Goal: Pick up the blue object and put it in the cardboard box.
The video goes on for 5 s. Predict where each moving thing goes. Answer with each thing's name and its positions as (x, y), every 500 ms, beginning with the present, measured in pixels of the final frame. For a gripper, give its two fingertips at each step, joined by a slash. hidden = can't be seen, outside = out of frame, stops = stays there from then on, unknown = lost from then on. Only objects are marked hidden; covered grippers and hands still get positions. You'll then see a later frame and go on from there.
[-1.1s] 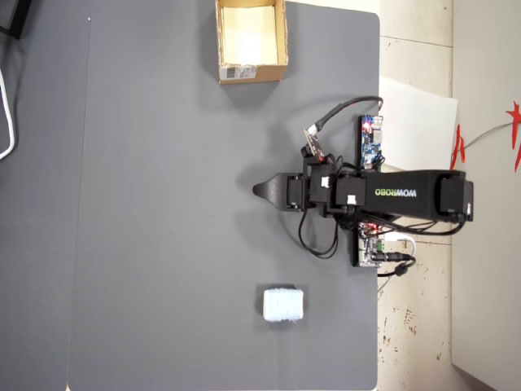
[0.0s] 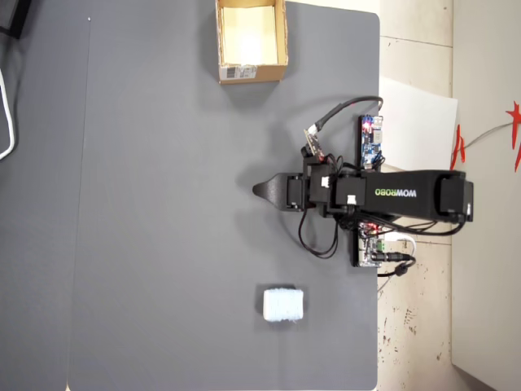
black robot gripper: (253, 190)/(257, 191) (253, 189)/(257, 190) (254, 193)/(258, 193) (258, 216)/(262, 215) (263, 239)/(267, 237) (266, 262)/(270, 259) (265, 290)/(269, 280) (277, 311)/(277, 289) (285, 317)/(282, 290) stops

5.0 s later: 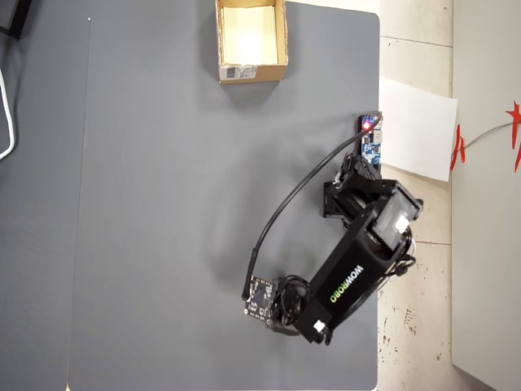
light blue yarn spool: hidden (258, 298) (249, 269) (240, 222) (237, 141) (243, 26) (241, 23) (240, 19) stops
black robot gripper: (281, 319)/(284, 293) (261, 316)/(268, 292) (239, 282)/(253, 266) (226, 226)/(244, 222) (226, 127)/(242, 147) (240, 7)/(246, 49) (239, 14)/(246, 56) (238, 22)/(245, 62) (234, 56)/(242, 90) (230, 163)/(239, 173) (246, 195)/(251, 195)

